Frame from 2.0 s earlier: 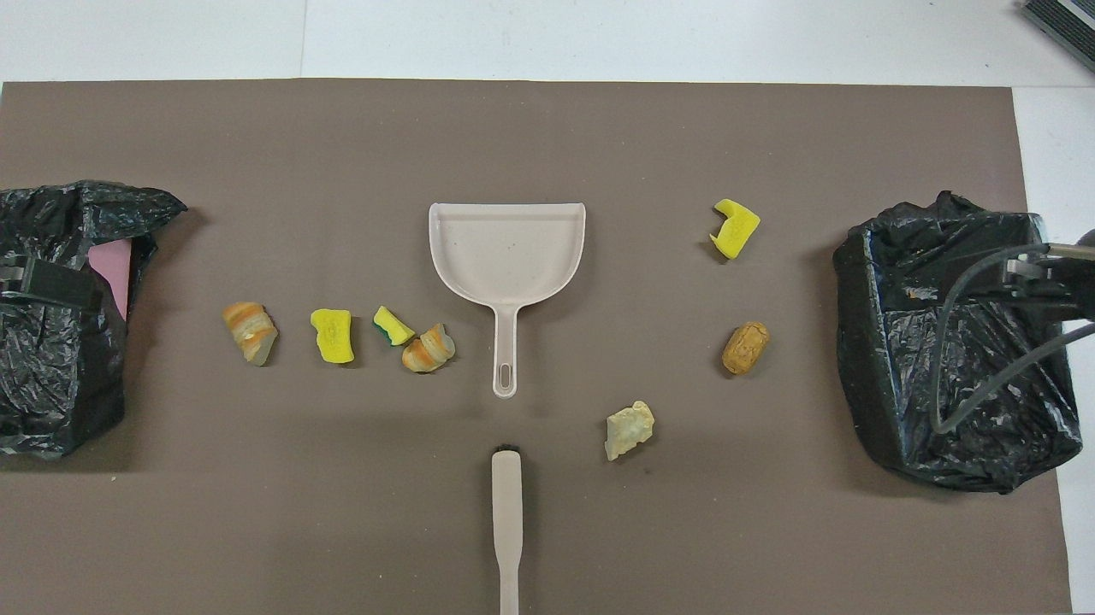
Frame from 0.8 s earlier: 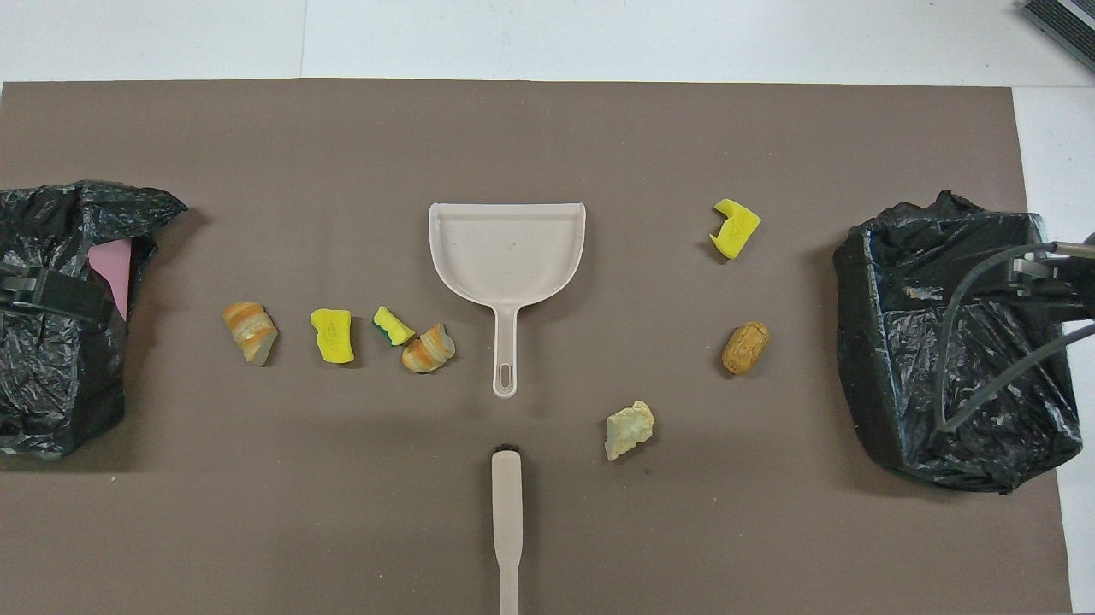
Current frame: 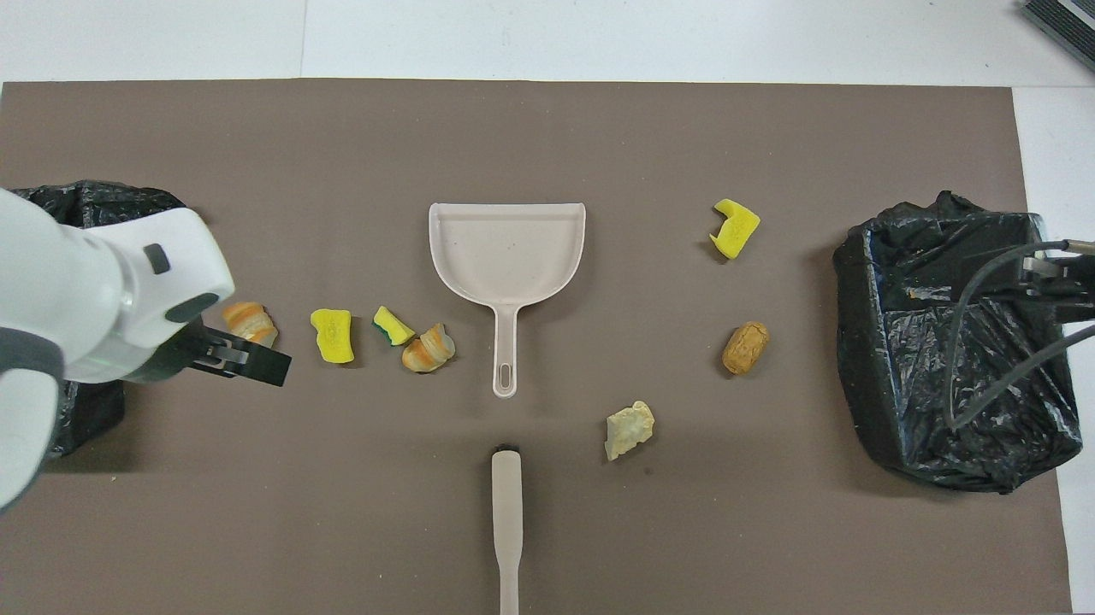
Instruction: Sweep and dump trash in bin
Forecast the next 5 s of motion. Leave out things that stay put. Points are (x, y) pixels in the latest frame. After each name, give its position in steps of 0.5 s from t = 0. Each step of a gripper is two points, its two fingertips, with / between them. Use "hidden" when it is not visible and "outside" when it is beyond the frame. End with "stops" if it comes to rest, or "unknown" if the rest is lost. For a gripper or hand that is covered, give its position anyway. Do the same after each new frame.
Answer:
beige hand brush: (506, 530) (506, 530) (506, 530) (506, 530) (506, 530) (508, 530) (501, 529) (449, 500) (355, 426) (266, 377) (202, 356)
robot's left gripper: (274, 369)/(188, 347) (418, 425)/(339, 406) (511, 499)/(439, 488) (541, 558)/(475, 549) (548, 593)/(482, 585) (526, 589)/(499, 587) (514, 588)/(496, 588) (468, 540)/(449, 543) (378, 456)/(359, 461) (281, 405)/(262, 410) (207, 387)/(190, 390)
robot's right gripper: (1060, 308)/(960, 290) (1060, 308)/(959, 290) (1059, 310)/(959, 292) (1059, 310)/(959, 292) (1057, 310)/(958, 292) (1042, 306)/(942, 290) (915, 310)/(826, 294) (745, 326)/(669, 309) (626, 342)/(559, 324) (545, 358)/(482, 348) (544, 350)/(481, 346)

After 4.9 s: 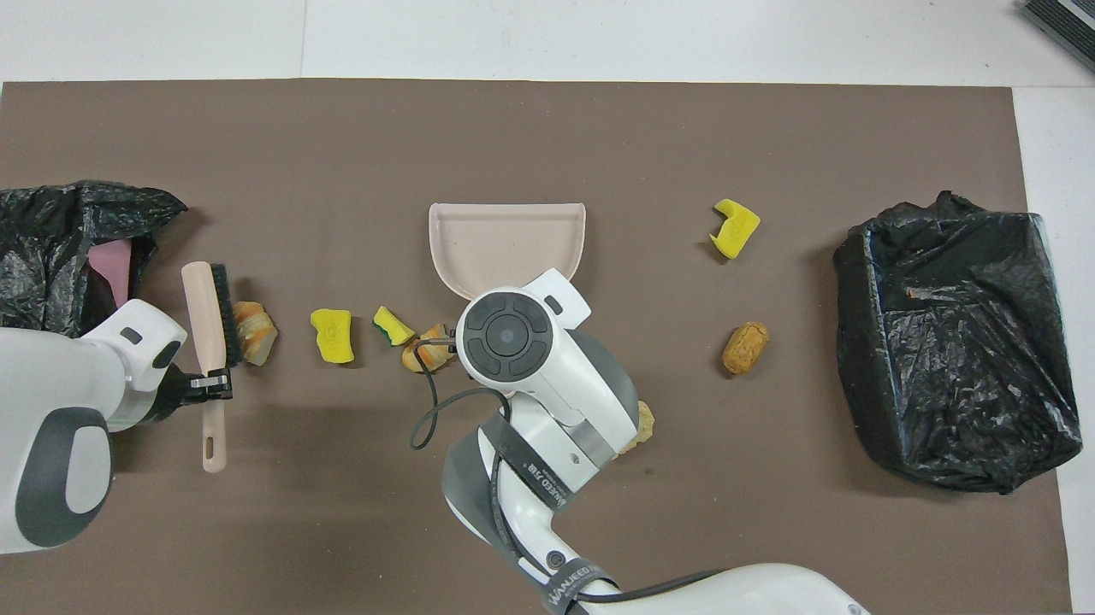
beige dustpan: (506, 268) (506, 268) (510, 267) (513, 255) (524, 253) (547, 276) (564, 309) (564, 323) stops
beige hand brush: (210, 355) (177, 357) (217, 355) (265, 356) (304, 359) (323, 364) (339, 369) (371, 377) (441, 382) (511, 381) (544, 381)
striped bread piece: (252, 331) (252, 331) (261, 333) (302, 336) (336, 339) (354, 341) (369, 344) (400, 341) (458, 328) (499, 329) (515, 329)
yellow sponge piece: (332, 335) (332, 335) (332, 335) (353, 337) (373, 336) (391, 334) (403, 336) (433, 329) (491, 307) (528, 305) (545, 303)
small yellow-green sponge piece: (392, 325) (392, 325) (392, 325) (397, 324) (405, 322) (418, 322) (430, 326) (475, 321) (559, 302) (571, 300) (576, 300)
striped croissant piece: (428, 350) (428, 350) (428, 350) (428, 350) (430, 351) (438, 354) (448, 359) (468, 363) (505, 362) (535, 357) hidden
robot's left gripper: (223, 388)/(205, 392) (187, 389)/(170, 393) (228, 387)/(210, 390) (284, 387)/(266, 389) (320, 391)/(303, 393) (336, 394)/(319, 397) (351, 398)/(334, 401) (387, 406)/(370, 412) (471, 406)/(455, 412) (536, 405)/(519, 409) (574, 423)/(556, 425)
robot's right gripper: (544, 350)/(480, 345) (546, 355)/(486, 354) (527, 355)/(506, 355) (531, 349)/(509, 352) (603, 311)/(584, 323) (637, 310)/(625, 329) (672, 306)/(670, 327) (663, 311)/(663, 332) stops

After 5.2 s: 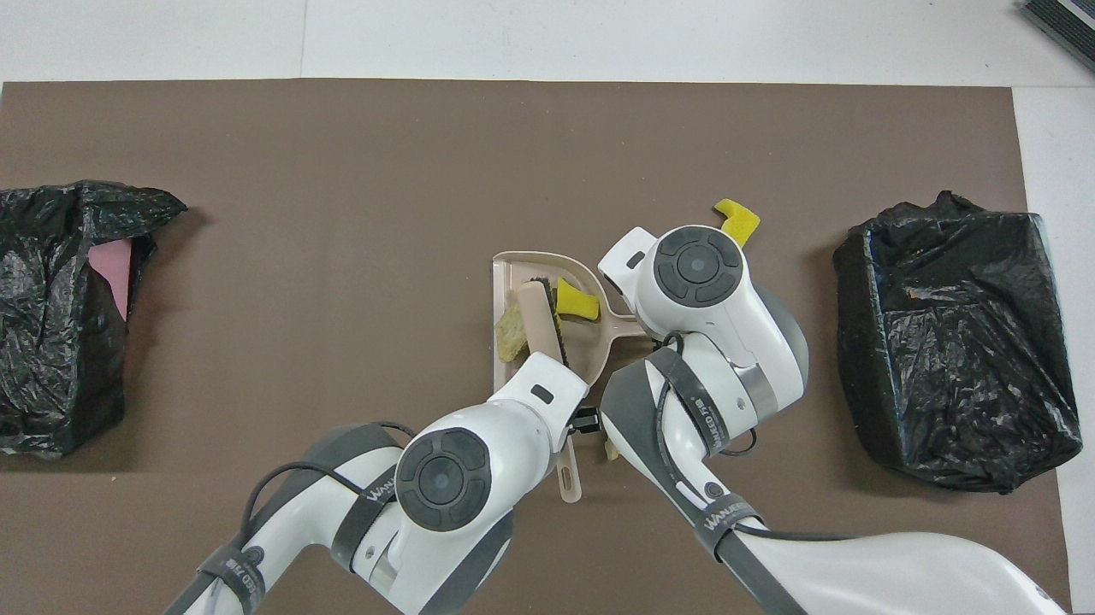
beige dustpan: (559, 330) (576, 315) (654, 291) (793, 285) (931, 310) (1021, 338) (1055, 352) (1061, 359) (1072, 360) (1087, 358) (1092, 350)
beige hand brush: (549, 381) (490, 379) (483, 434) (497, 489) (504, 504) stops
striped bread piece: (517, 328) (535, 313) (609, 288) (745, 284) (887, 314) (982, 345) (980, 354) (942, 351) stops
yellow sponge piece: (547, 302) (556, 289) (632, 266) (767, 255) (901, 275) (990, 302) (1017, 324) (1010, 336) (1003, 338) (1000, 343) (1016, 333)
small yellow-green sponge piece: (577, 301) (593, 286) (673, 264) (813, 256) (950, 276) (1039, 298) (1069, 310) (1066, 317) (1055, 316) (1041, 314) (1016, 301)
striped croissant piece: hidden (563, 355) (635, 336) (765, 335) (901, 362) (999, 387) (1045, 397) (1013, 403) (948, 404) (934, 403) (934, 403)
robot's left gripper: (570, 413)/(552, 416) (514, 412)/(495, 417) (492, 462)/(474, 466) (520, 533)/(502, 536) (519, 531)/(491, 536) (499, 452)/(435, 469) (459, 355)/(397, 372) (406, 293)/(342, 305) (343, 272)/(274, 270) (264, 260)/(189, 259) (189, 262)/(102, 263)
robot's right gripper: (660, 314)/(661, 335) (680, 298)/(680, 319) (759, 279)/(759, 302) (929, 273)/(929, 299) (1084, 302)/(1087, 329) outside outside outside outside outside outside

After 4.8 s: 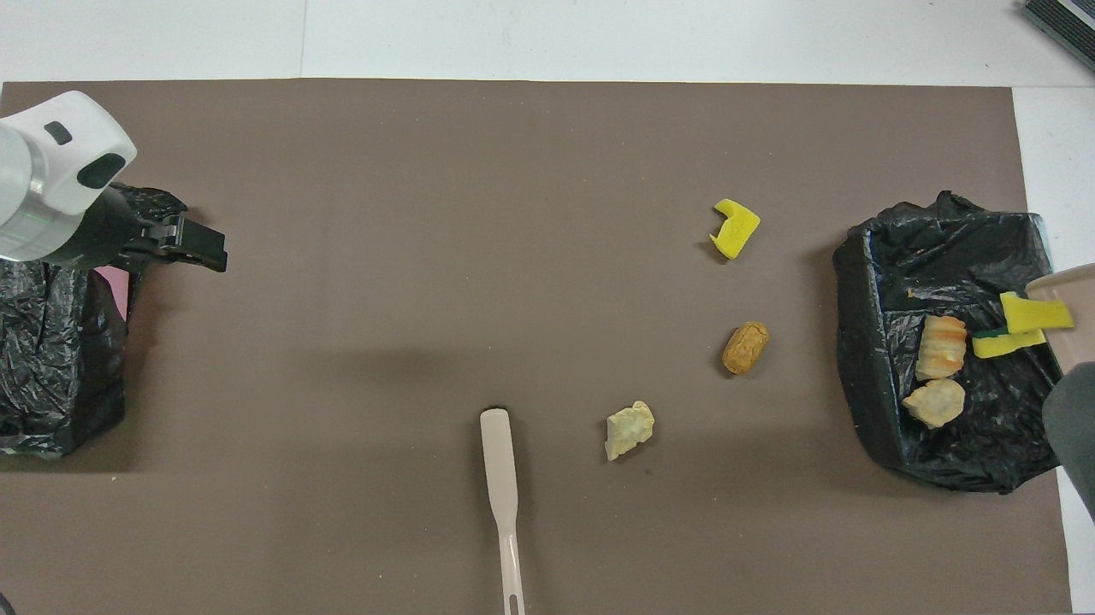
beige dustpan: (1092, 355) (1093, 342) (1073, 345) (1050, 403) (1068, 462) (1082, 499) (1031, 417) (911, 335) (740, 277) (588, 271) (505, 288)
yellow sponge piece: (1008, 342) (1028, 320) (974, 285) stops
small yellow-green sponge piece: (1035, 313) (986, 282) (944, 279) (939, 298) (953, 303) (963, 307) (963, 307) hidden (963, 307) stops
robot's left gripper: (218, 260)/(137, 261) (150, 265)/(59, 267) (136, 284)/(42, 287) (144, 299)/(52, 295) (144, 305)/(53, 300) (145, 306)/(54, 301) (145, 309)/(54, 304) (146, 313)/(55, 307) stops
robot's right gripper: outside outside outside outside outside outside outside (1027, 438)/(995, 449) (787, 369)/(758, 371) (618, 355)/(592, 355) (517, 378)/(494, 381)

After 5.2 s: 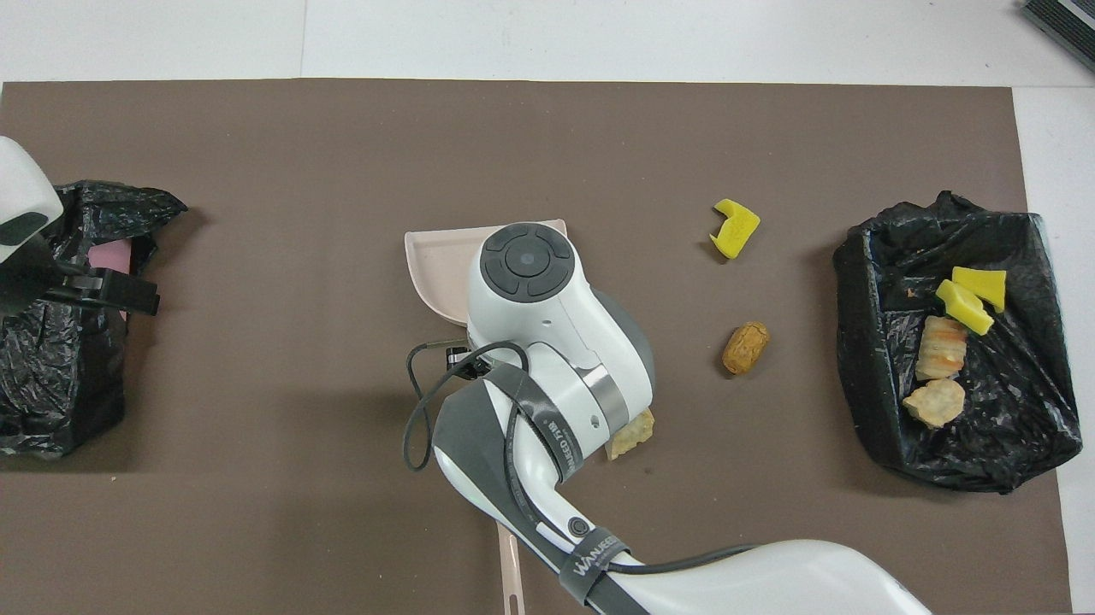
beige dustpan: (489, 290) (493, 279) (500, 263) (503, 258) (503, 258) (503, 258) (503, 258) (503, 258) (503, 258) (501, 257) (473, 238)
beige hand brush: (503, 501) (503, 501) (503, 501) (503, 501) (503, 501) (503, 501) (503, 501) (503, 501) (503, 501) (505, 501) (544, 503)
robot's left gripper: (147, 303)/(57, 293) (153, 280)/(63, 270) (199, 267)/(115, 254) (263, 256)/(186, 241) (307, 249)/(236, 232) (375, 249)/(308, 237) (470, 271)/(404, 271) (537, 306)/(474, 314) (536, 330)/(497, 333) (520, 332)/(500, 334) (494, 313)/(473, 315)
robot's right gripper: (516, 374)/(493, 376) (517, 366)/(495, 367) (522, 351)/(500, 351) (521, 338)/(499, 338) (533, 349)/(491, 349) (542, 429)/(493, 432) (544, 551)/(501, 559) (538, 573)/(500, 581) (536, 574)/(503, 581) (530, 575)/(512, 579) (544, 590)/(525, 592)

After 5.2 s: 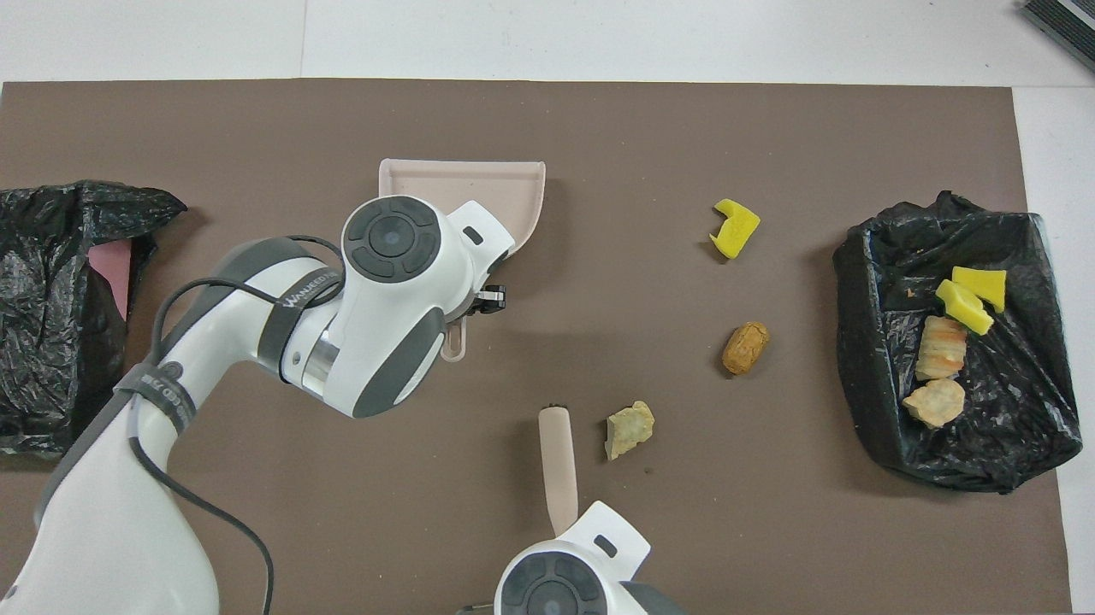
beige dustpan: (460, 229) (418, 197) (421, 219) (422, 254) (441, 327) (469, 372) (485, 386) (489, 381) (486, 369) (459, 345) (436, 331)
beige hand brush: (561, 504) (654, 494) (645, 469) (632, 428) hidden hidden (619, 456) (598, 435) (583, 400) hidden hidden
pale crumpled scrap: (628, 429) (628, 429) (623, 422) (619, 417) hidden (609, 413) (601, 406) (571, 389) (534, 369) (501, 348) (477, 335)
robot's left gripper: (467, 306)/(446, 305) (376, 280)/(355, 271) (348, 270)/(335, 252) (315, 276)/(313, 255) (336, 339)/(337, 318) (376, 387)/(377, 366) (393, 406)/(391, 385) (393, 411)/(391, 390) (396, 398)/(393, 377) (375, 376)/(370, 356) (337, 356)/(333, 336)
robot's right gripper: (582, 592)/(561, 594) (660, 572)/(640, 568) (659, 552)/(640, 544) (614, 488)/(599, 479) (597, 446)/(582, 436) (644, 496)/(626, 487) (654, 540)/(635, 536) (570, 519)/(552, 516) (583, 471)/(564, 469) (714, 446)/(695, 444) (799, 456)/(779, 453)

